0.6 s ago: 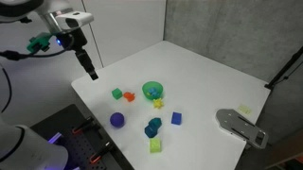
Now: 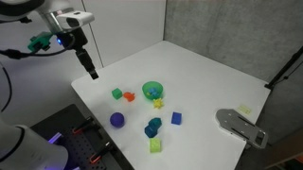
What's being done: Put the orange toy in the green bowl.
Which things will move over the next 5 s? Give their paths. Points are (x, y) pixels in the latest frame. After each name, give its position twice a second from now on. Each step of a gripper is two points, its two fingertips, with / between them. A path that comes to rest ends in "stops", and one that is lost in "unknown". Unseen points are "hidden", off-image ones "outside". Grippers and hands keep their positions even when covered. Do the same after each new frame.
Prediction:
gripper: (96, 80)/(91, 71) (98, 72)/(93, 65) (103, 59)/(97, 53) (109, 54)/(102, 46) (117, 60)/(111, 52) (125, 70)/(120, 60) (130, 82)/(125, 73) (134, 90)/(129, 81) (133, 96)/(128, 88) (132, 100)/(127, 91) (130, 99)/(128, 94)

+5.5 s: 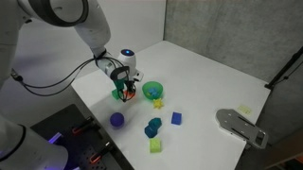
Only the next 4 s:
orange toy: (129, 94) (136, 76) (150, 74) (157, 78) (156, 80) (154, 86) stops
gripper: (130, 94)/(129, 92) (136, 76)/(135, 75) (151, 72)/(150, 71) (157, 79)/(156, 77) (156, 81)/(155, 79) (156, 82)/(153, 76) (153, 73)/(149, 64) (149, 68)/(144, 58) (142, 64)/(134, 54)

